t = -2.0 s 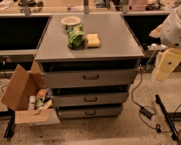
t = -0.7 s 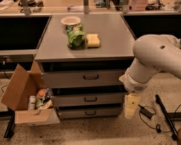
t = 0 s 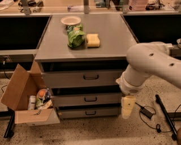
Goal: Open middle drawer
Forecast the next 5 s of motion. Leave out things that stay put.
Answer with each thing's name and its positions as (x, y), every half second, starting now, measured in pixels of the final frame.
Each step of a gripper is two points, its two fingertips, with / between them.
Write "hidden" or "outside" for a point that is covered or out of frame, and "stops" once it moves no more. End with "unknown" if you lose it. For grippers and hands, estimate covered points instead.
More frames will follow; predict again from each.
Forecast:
robot gripper: (125, 118)/(116, 81) (118, 120)/(111, 87) (113, 122)/(106, 92) (110, 122)/(105, 94) (109, 121)/(105, 94) (110, 120)/(105, 94) (109, 118)/(105, 93) (108, 116)/(104, 92) (107, 115)/(104, 91) (106, 114)/(103, 91) (105, 112)/(103, 91)

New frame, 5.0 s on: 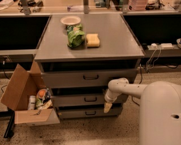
gray drawer with black handle: (90, 98) (90, 99) (90, 100) (90, 101) (90, 101) (90, 102) (90, 102) (90, 102) (90, 102) (90, 103) (90, 104)
robot gripper: (105, 112)/(103, 91) (104, 105)/(103, 95) (104, 104)/(103, 98) (104, 106)/(103, 100) (104, 107)/(103, 101) (104, 111)/(102, 99) (107, 118)/(102, 95) (107, 119)/(101, 96) (106, 123)/(98, 99) (104, 122)/(97, 102) (101, 118)/(97, 104)

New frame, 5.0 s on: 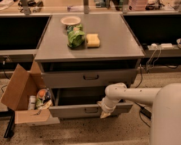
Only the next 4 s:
gray drawer with black handle: (90, 104) (91, 106) (91, 106) (91, 108) (90, 109) (91, 110) (92, 112) stops
robot gripper: (101, 118)/(97, 104) (100, 115)/(98, 108) (100, 115)/(98, 109) (100, 117)/(98, 111) (100, 120)/(98, 114) (101, 123)/(99, 117) (101, 125)/(99, 119) (101, 127)/(99, 119) (103, 132)/(99, 119)

